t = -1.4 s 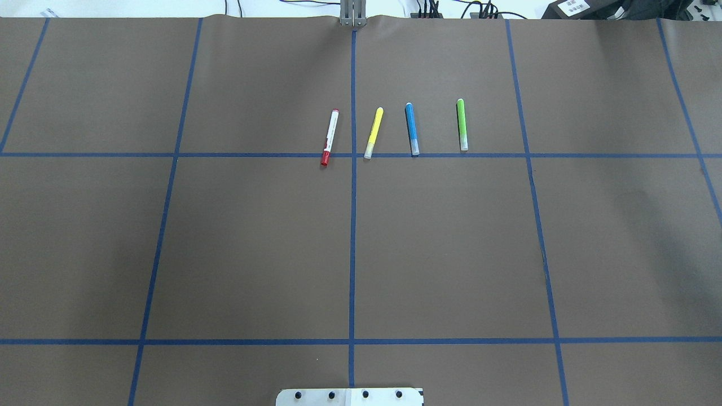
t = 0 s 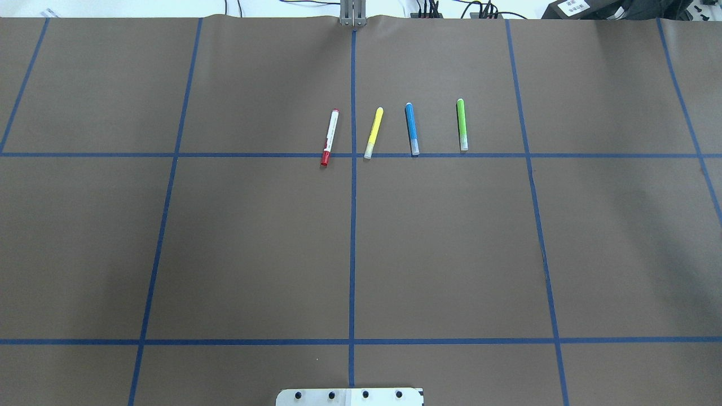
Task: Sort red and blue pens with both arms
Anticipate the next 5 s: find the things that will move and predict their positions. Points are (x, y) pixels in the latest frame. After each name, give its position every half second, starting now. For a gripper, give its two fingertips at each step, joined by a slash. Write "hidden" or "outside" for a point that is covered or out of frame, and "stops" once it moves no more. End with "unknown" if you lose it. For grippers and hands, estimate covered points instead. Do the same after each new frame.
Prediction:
robot's left gripper: outside outside outside outside (15, 137)/(54, 145) (141, 128)/(180, 138) (235, 128)/(272, 137) (294, 136)/(329, 144) (306, 142)/(334, 149) (314, 155)/(337, 161) (320, 160)/(331, 162)
robot's right gripper: outside outside outside outside outside outside outside (715, 162)/outside (712, 165)/outside (706, 168)/outside (704, 171)/outside

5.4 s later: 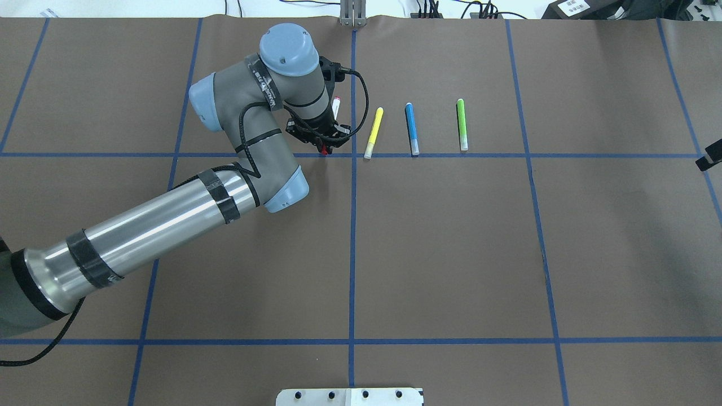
white marker with red cap: (331, 127) (259, 136) (187, 144) (103, 154) (30, 164) (19, 165) (16, 165) (13, 166) hidden hidden hidden
robot's left gripper: (323, 149)/(330, 150) (291, 136)/(298, 136) (209, 153)/(216, 154) (92, 187)/(99, 186) (24, 197)/(32, 195) (16, 199)/(24, 197) (14, 199)/(22, 197) (11, 201)/(19, 199) (7, 204)/(15, 202) outside outside
robot's right gripper: (699, 165)/outside (638, 145)/(679, 143) (545, 144)/(586, 147) (466, 156)/(507, 158) (423, 142)/(461, 142) (407, 134)/(439, 133) (401, 136)/(428, 134) (410, 137)/(418, 137) (412, 135)/(417, 135) (419, 127)/(419, 127) (413, 137)/(426, 138)

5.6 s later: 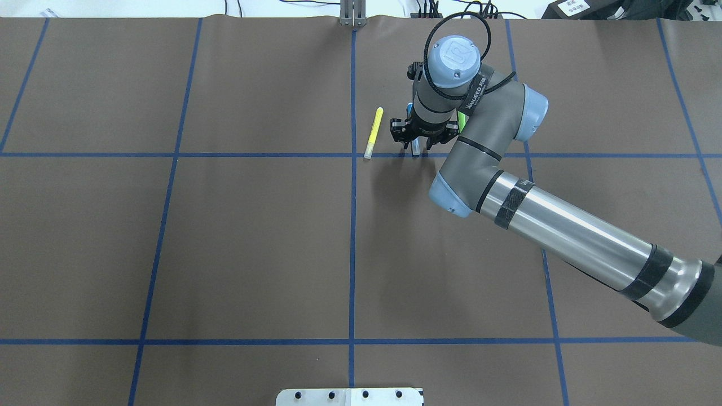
blue pen: (413, 129) (418, 125) (426, 116) (452, 121) (476, 128) (500, 139) (529, 154) (564, 164) (594, 168) (615, 177) (637, 190)
robot's right gripper: (405, 145)/(429, 146) (414, 149)/(421, 149) (415, 136)/(422, 137) (449, 142)/(456, 143) (472, 152)/(479, 153) (500, 163)/(508, 164) (527, 178)/(535, 179) (557, 188)/(566, 189) (588, 190)/(596, 192) (610, 199)/(618, 202) (632, 213)/(640, 215)

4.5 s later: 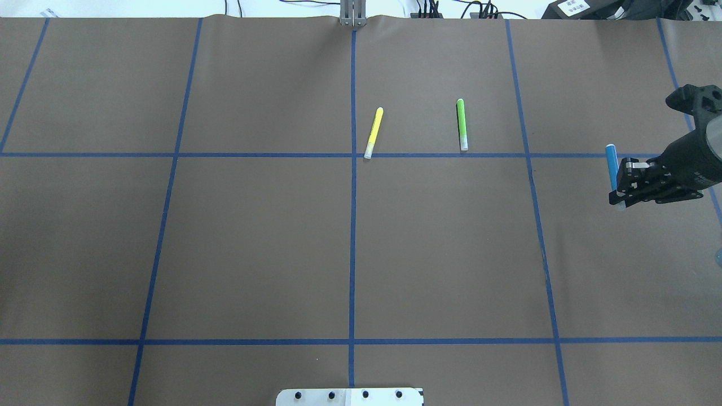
blue pen: (615, 177) (636, 189) (660, 200) (680, 204) hidden hidden hidden hidden hidden hidden hidden
robot's right gripper: (609, 199)/(618, 201) (631, 213)/(639, 215) (655, 226)/(664, 228) (698, 232)/(707, 233) outside outside outside outside outside outside outside

